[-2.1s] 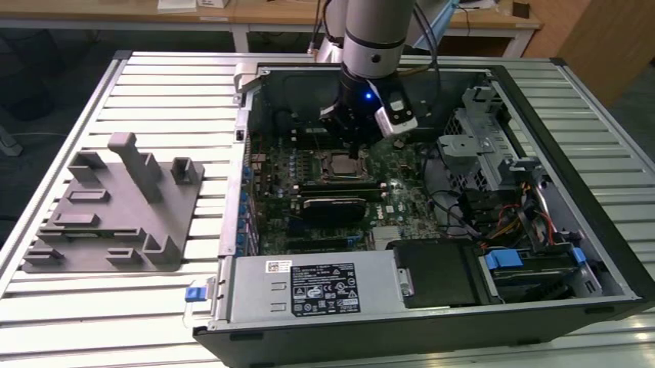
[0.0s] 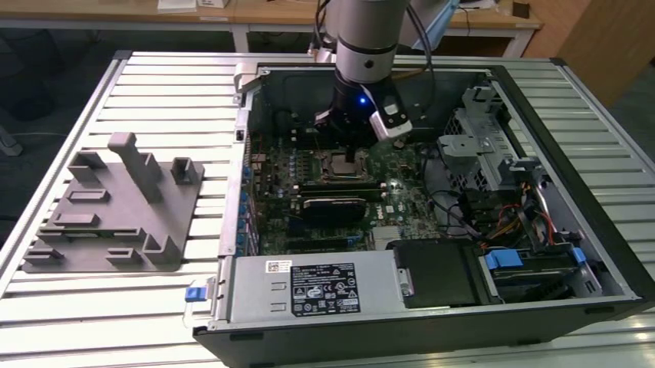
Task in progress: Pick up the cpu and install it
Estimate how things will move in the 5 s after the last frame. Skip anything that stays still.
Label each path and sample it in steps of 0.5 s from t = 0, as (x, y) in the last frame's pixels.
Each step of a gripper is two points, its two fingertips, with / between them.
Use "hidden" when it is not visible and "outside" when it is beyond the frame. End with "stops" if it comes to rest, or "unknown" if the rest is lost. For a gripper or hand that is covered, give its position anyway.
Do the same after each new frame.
gripper: (349, 159)/(349, 159) (346, 160)/(346, 160) (345, 160)/(344, 160) (342, 160)/(342, 160) (341, 161)/(340, 161) (340, 161)/(340, 161) (337, 162)/(337, 162) (333, 162)/(332, 162) (330, 163)/(330, 163) stops

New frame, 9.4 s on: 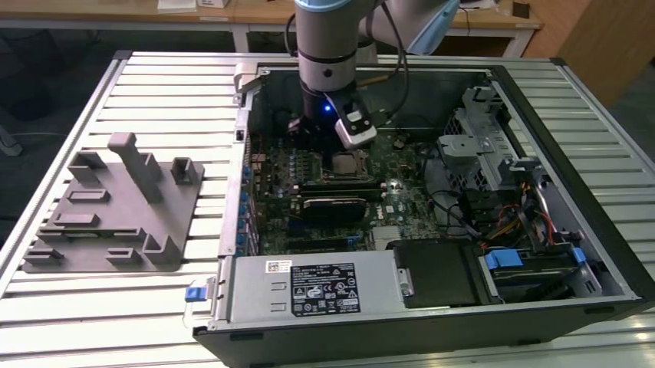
gripper: (327, 164)/(327, 164) (327, 162)/(327, 162) (327, 159)/(327, 159) (328, 157)/(327, 157) (331, 157)/(330, 157) (340, 157)/(340, 157) (349, 157)/(349, 157) stops

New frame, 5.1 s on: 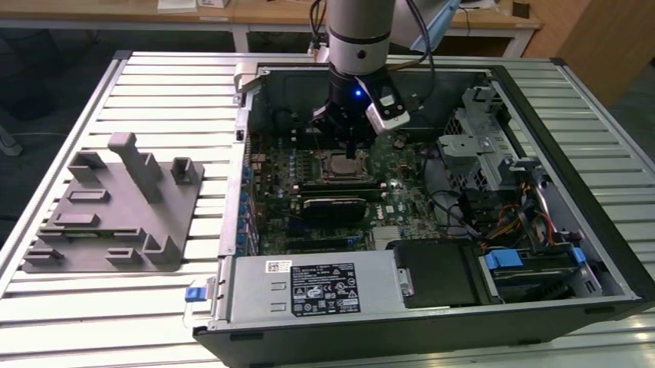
gripper: (350, 155)/(349, 155) (347, 155)/(347, 155) (342, 155)/(342, 155) (336, 155)/(335, 155) (328, 155)/(327, 155) (321, 155)/(320, 155) (317, 156)/(317, 156) (314, 155)/(314, 155) (314, 153)/(314, 153) (314, 150)/(314, 150) (315, 148)/(314, 148)

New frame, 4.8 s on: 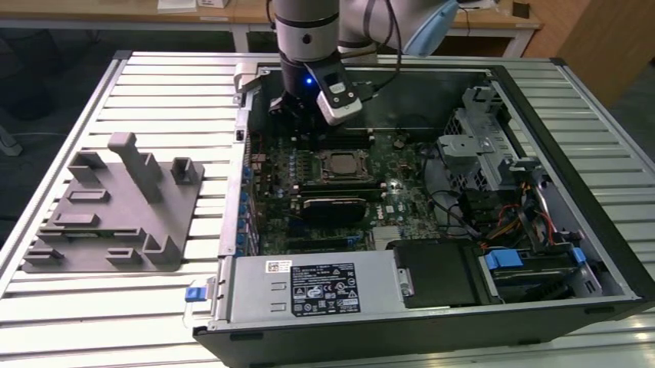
gripper: (314, 149)/(314, 149) (315, 146)/(314, 146) (314, 146)/(314, 146) (309, 146)/(309, 146) (309, 143)/(308, 143) (307, 140)/(306, 140) (306, 136)/(305, 136) (305, 134)/(304, 134) (303, 133)/(303, 133) (303, 129)/(303, 129) (303, 126)/(303, 126)

